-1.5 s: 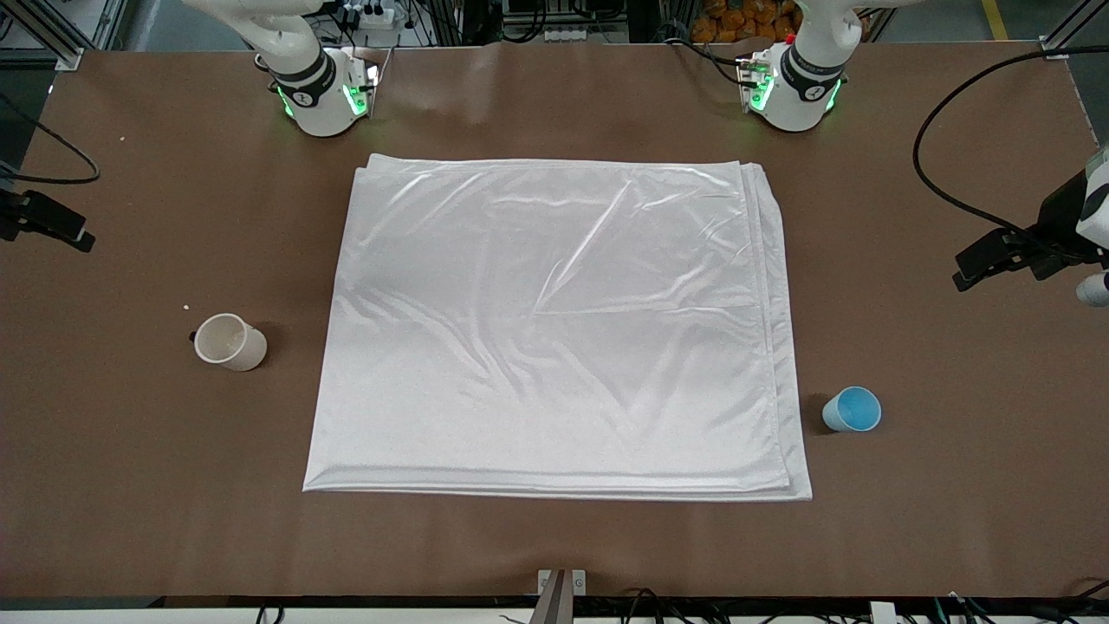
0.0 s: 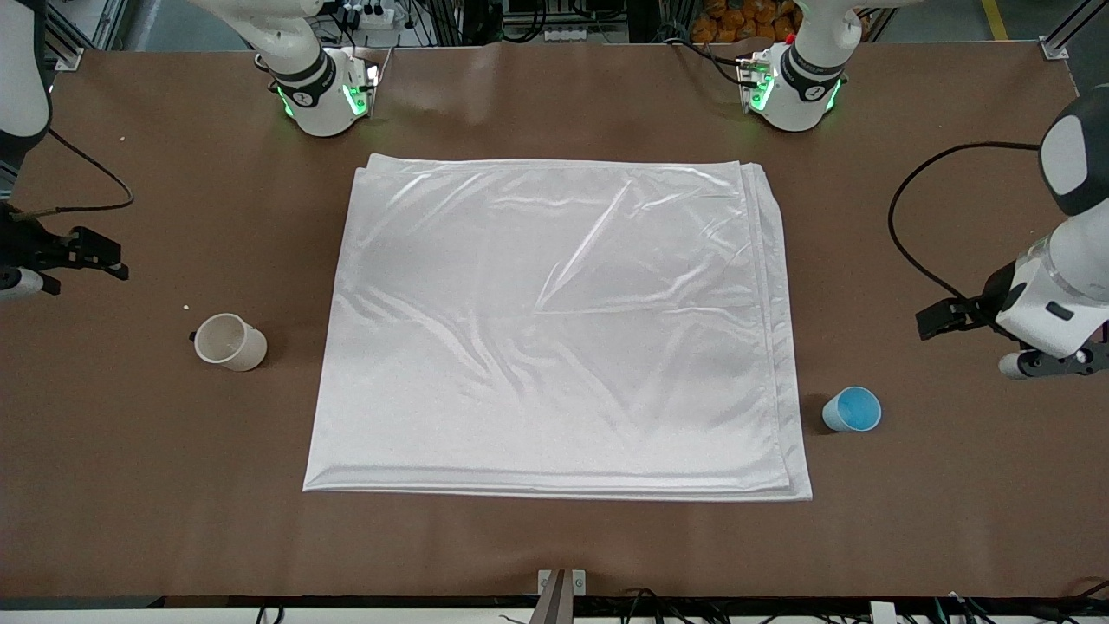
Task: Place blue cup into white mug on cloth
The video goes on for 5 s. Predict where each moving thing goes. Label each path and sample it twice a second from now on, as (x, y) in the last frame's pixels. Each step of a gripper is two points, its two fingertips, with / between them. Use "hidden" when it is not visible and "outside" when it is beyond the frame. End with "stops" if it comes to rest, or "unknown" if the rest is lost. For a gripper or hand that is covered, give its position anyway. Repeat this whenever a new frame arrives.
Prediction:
white mug: (229, 341) (229, 341) (229, 341) (229, 341) (229, 341) (229, 341) (238, 345) (251, 351) (288, 351) (367, 344) (445, 336)
robot's left gripper: (924, 334)/(989, 326) (899, 374)/(956, 366) (887, 389)/(940, 380) (876, 398)/(927, 390) (871, 402)/(920, 394) (864, 401)/(913, 393) (859, 407)/(901, 401) (865, 412)/(886, 409) (869, 415)/(871, 415) (872, 420)/(874, 420) (870, 428)/(873, 428)
robot's right gripper: (61, 287)/(123, 274) (93, 306)/(146, 279) (126, 339)/(163, 299) (149, 350)/(178, 308) (176, 353)/(197, 311) (187, 353)/(203, 314) (195, 347)/(203, 325) (200, 345)/(204, 336) (250, 364)/(252, 354) (324, 367)/(325, 358) (410, 350)/(410, 340)

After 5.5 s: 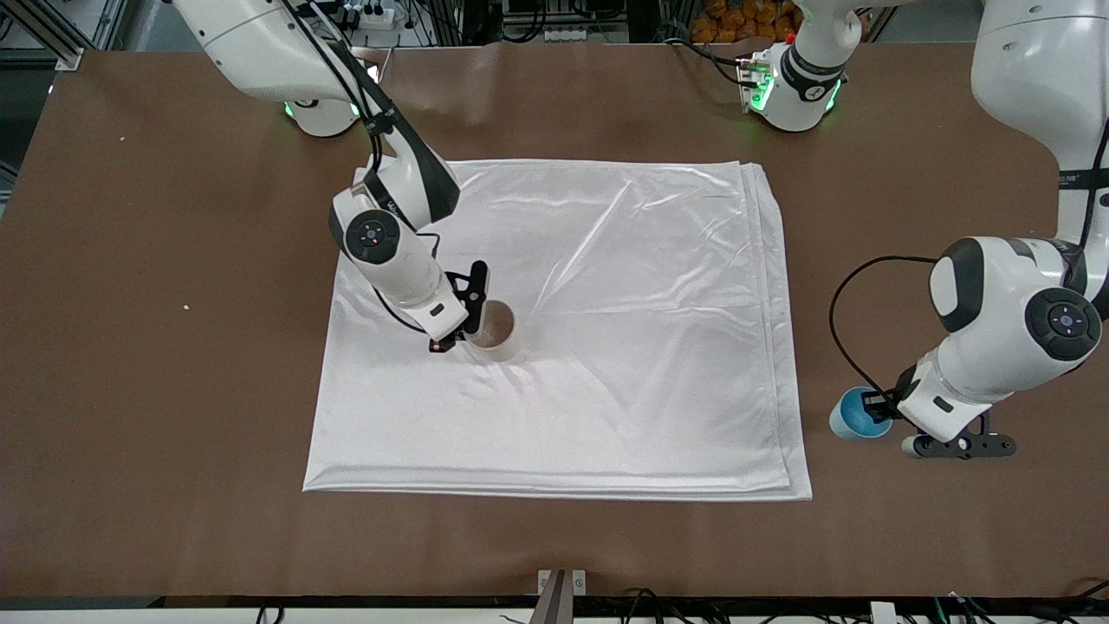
white mug: (492, 329) (527, 326) stops
blue cup: (859, 413) (856, 407) (841, 396) (823, 374) (759, 342) (654, 296) (569, 274) hidden (529, 303) (529, 323) (530, 326)
robot's left gripper: (876, 418)/(879, 418) (873, 413)/(875, 413) (862, 402)/(864, 402) (848, 381)/(850, 382) (777, 350)/(780, 351) (665, 303)/(668, 304) (582, 278)/(585, 279) (542, 283)/(544, 284) (544, 304)/(546, 305) (539, 318)/(541, 319) (543, 325)/(547, 326)
robot's right gripper: (457, 338)/(458, 329) (489, 331)/(491, 322) (493, 330)/(496, 318) (482, 345)/(493, 302) (426, 335)/(446, 287) (301, 302)/(342, 253) (187, 255)/(249, 215) (133, 220)/(206, 202) (113, 217)/(178, 216) (98, 221)/(166, 223) (94, 231)/(161, 233)

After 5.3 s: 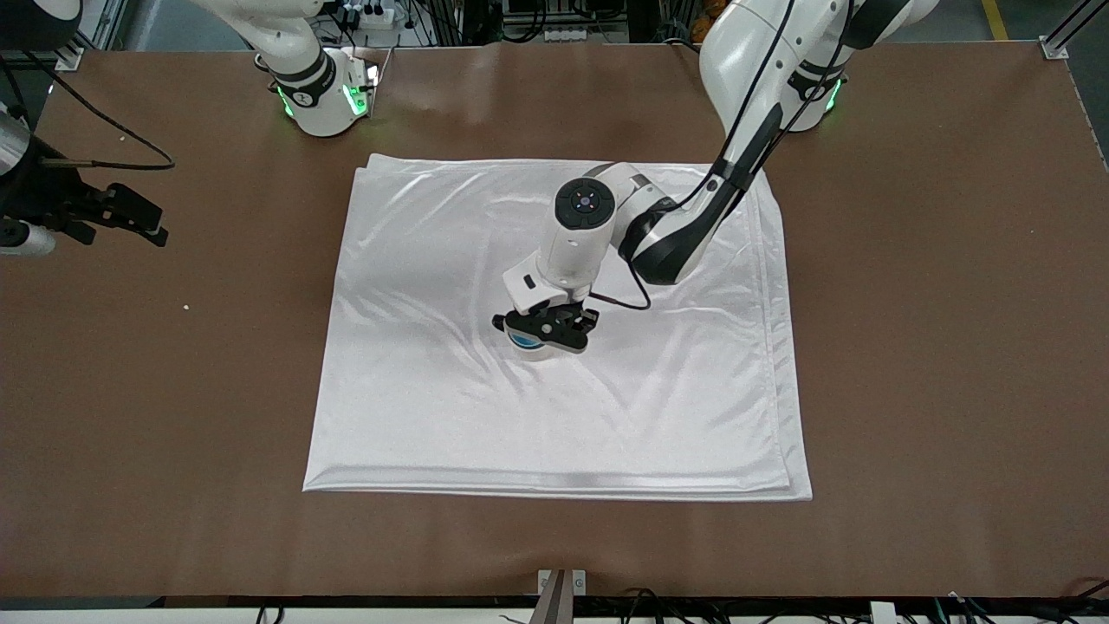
robot's left gripper: (534, 327)/(560, 335) (544, 330)/(599, 344) (664, 350)/(729, 352) (729, 326)/(799, 321) (796, 326)/(866, 314) (854, 318)/(923, 303) (901, 298)/(968, 285) (895, 285)/(963, 276) (897, 281)/(966, 274) (902, 269)/(973, 263) (902, 268)/(972, 261)
robot's right gripper: (95, 238)/(161, 240) (82, 229)/(150, 230) (80, 227)/(148, 229) (79, 231)/(148, 233) (64, 234)/(131, 238) (55, 245)/(123, 250) (48, 250)/(116, 257) stops

